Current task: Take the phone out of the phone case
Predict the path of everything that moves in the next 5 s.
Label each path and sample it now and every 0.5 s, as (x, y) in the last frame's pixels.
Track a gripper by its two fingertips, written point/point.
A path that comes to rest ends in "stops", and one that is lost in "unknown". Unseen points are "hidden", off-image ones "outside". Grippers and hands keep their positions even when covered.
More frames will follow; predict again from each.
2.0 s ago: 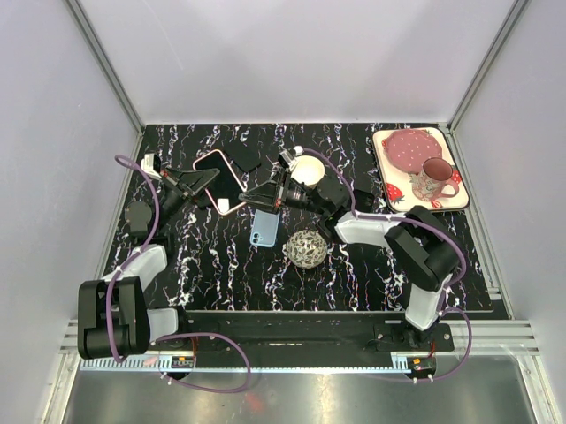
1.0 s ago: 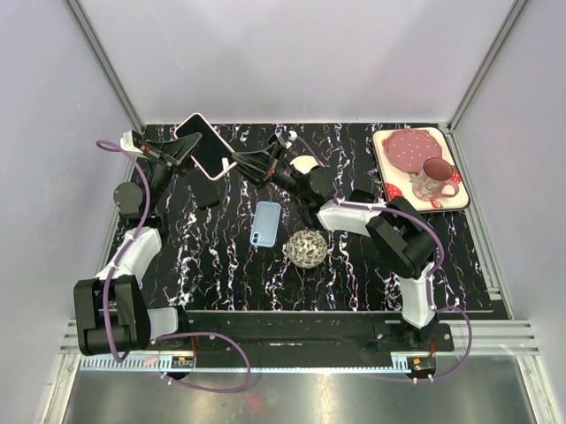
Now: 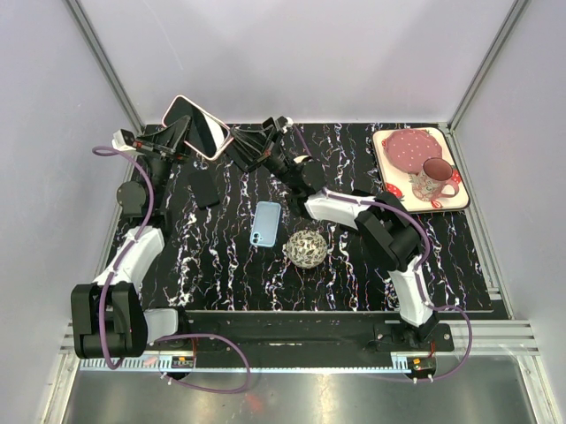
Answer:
black-screen phone: (198, 127) (205, 126) (209, 131) (221, 139) (226, 150) (223, 157) (222, 159) (225, 163) (238, 171) (251, 169) (230, 209)
pink phone case: (198, 127) (205, 126) (209, 131) (221, 139) (226, 150) (223, 157) (222, 159) (225, 163) (238, 171) (252, 169) (233, 208)
robot's left gripper: (191, 116)/(189, 115) (200, 114)/(198, 113) (205, 119)/(204, 118) (227, 128)/(225, 126) (233, 133)/(231, 132) (229, 144)/(229, 143) (226, 146)/(225, 145) (229, 152)/(229, 150) (248, 185)/(253, 171) (219, 185)/(225, 170) (189, 191)/(200, 171)
robot's right gripper: (228, 132)/(228, 132) (235, 137)/(235, 137) (237, 145)/(237, 145) (239, 166)/(239, 169) (237, 175)/(237, 177) (237, 169)/(238, 173) (231, 169)/(232, 173) (236, 174)/(236, 174) (254, 170)/(254, 170) (266, 168)/(266, 168) (241, 207)/(241, 207)

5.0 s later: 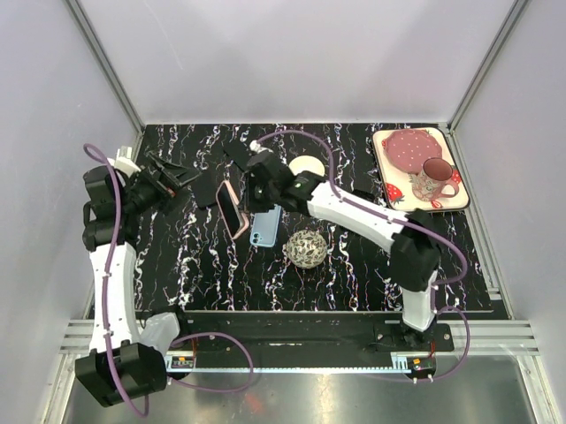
black-screen phone: (230, 210) (233, 236) (228, 240) stops
pink phone case: (233, 209) (235, 236) (230, 240) stops
robot's left gripper: (189, 192)/(199, 172) (195, 226)/(204, 202) (204, 246)/(210, 221) (203, 247)/(210, 222) (205, 248)/(213, 224) (208, 249)/(220, 226) (206, 247)/(218, 223) (201, 244)/(213, 220) (200, 239)/(212, 216) (201, 250)/(214, 230) (215, 260)/(222, 248)
robot's right gripper: (241, 207)/(241, 207) (238, 236)/(238, 236) (235, 239)/(235, 239) (231, 242)/(231, 241) (229, 243)/(231, 242) (229, 243)/(232, 242) (228, 244)/(233, 242) (227, 245)/(232, 243) (226, 246)/(231, 244) (231, 244)/(231, 244) (227, 245)/(227, 245)

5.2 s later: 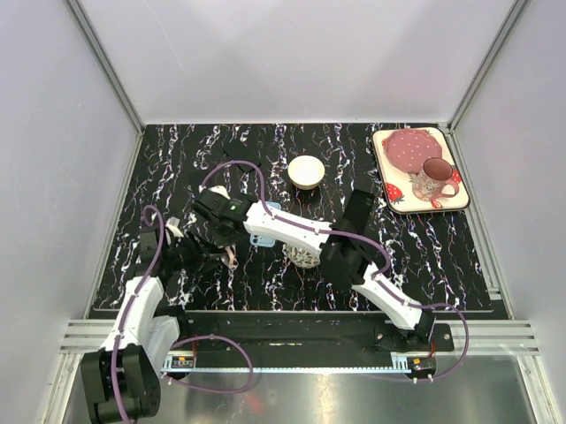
black-screen phone: (224, 242) (223, 242) (222, 243) (221, 243) (219, 244) (217, 245) (212, 245) (200, 236) (184, 227) (171, 232) (181, 233)
pink phone case: (225, 241) (225, 241) (224, 241) (224, 241) (225, 241) (226, 240) (232, 238) (242, 232) (244, 231) (236, 244) (236, 244)
robot's left gripper: (219, 261)/(225, 251) (221, 258)/(226, 252) (215, 258)/(221, 252) (218, 255)/(222, 252) (218, 253)/(219, 252) (218, 252)/(218, 252) (215, 255)/(215, 255) (208, 247)/(208, 247) (182, 239)/(182, 239) (170, 249)/(170, 249) (175, 227)/(191, 217)
robot's right gripper: (226, 246)/(226, 246) (226, 246)/(226, 246) (224, 246)/(224, 246) (224, 245)/(224, 245) (226, 244)/(226, 244) (228, 243)/(228, 243) (238, 243)/(244, 241) (256, 238)/(256, 238) (244, 235)/(244, 235) (250, 247)/(272, 244) (289, 215)/(317, 216)

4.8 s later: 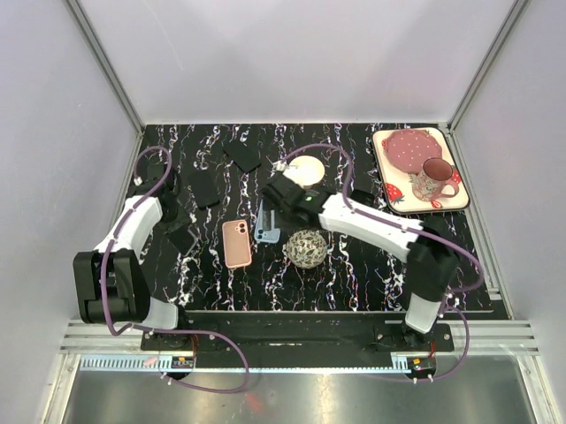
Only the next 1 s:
robot's left gripper: (175, 234)/(184, 228) (180, 204)/(198, 192) (181, 218)/(203, 206)
robot's right gripper: (270, 224)/(296, 223) (313, 219)/(341, 222) (328, 242)/(356, 245)

